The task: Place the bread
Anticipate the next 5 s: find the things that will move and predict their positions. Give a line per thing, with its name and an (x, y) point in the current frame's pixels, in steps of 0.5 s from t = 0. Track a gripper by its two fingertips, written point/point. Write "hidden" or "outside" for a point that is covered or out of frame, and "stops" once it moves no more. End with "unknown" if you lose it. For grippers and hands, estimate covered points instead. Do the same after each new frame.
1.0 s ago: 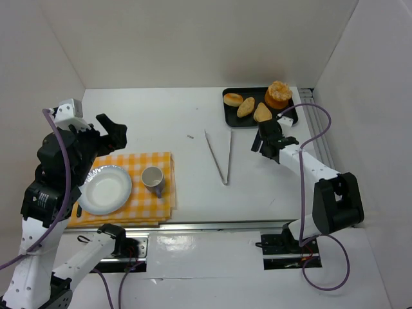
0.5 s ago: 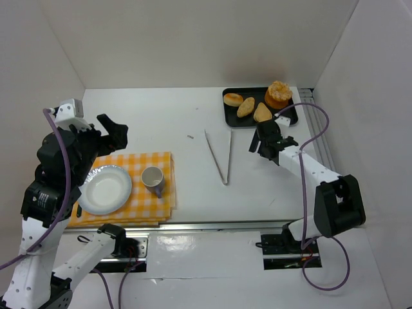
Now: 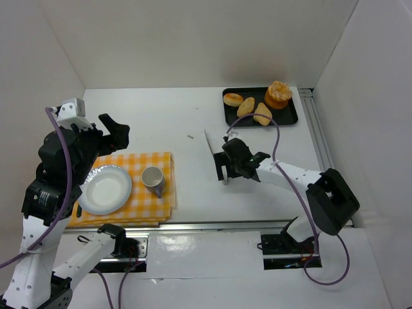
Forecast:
metal tongs: (221, 157) (221, 157) (220, 144) (259, 116) (281, 113) (274, 119) (257, 126) (206, 140) (155, 153) (124, 162) (124, 164)
wedge-shaped bread slice: (263, 114) (263, 114) (263, 114) (263, 114) (263, 114) (262, 114) (247, 119) (192, 137) (137, 154) (103, 169) (104, 180)
robot's left gripper: (102, 131)/(127, 126) (102, 131)/(127, 126) (100, 131)/(126, 126) (99, 131)/(125, 126) (99, 131)/(125, 126) (100, 131)/(126, 126) (100, 131)/(125, 126) (98, 131)/(124, 126) (99, 132)/(124, 126) (85, 132)/(110, 124) (84, 133)/(109, 125)
robot's right gripper: (220, 174)/(240, 169) (213, 168)/(231, 164) (217, 154)/(220, 153) (257, 116)/(262, 117) (276, 117)/(284, 121) (271, 122)/(280, 126) (268, 126)/(275, 130) (270, 122)/(270, 122) (169, 131)/(172, 130) (130, 179)/(132, 177) (132, 177)/(139, 171)

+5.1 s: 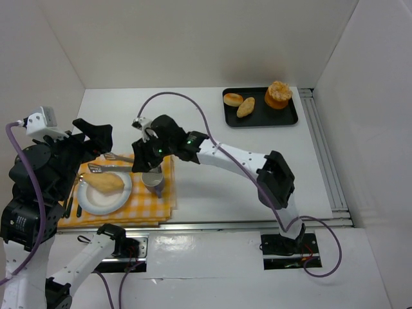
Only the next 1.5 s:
metal tongs: (124, 165) (198, 144) (236, 162) (236, 165)
robot's left gripper: (84, 133)/(109, 125) (86, 132)/(112, 124) (94, 131)/(119, 124) (95, 131)/(120, 124)
robot's right gripper: (133, 170)/(141, 164) (215, 144)/(227, 142) (226, 172)/(246, 170) (242, 135)/(264, 140)

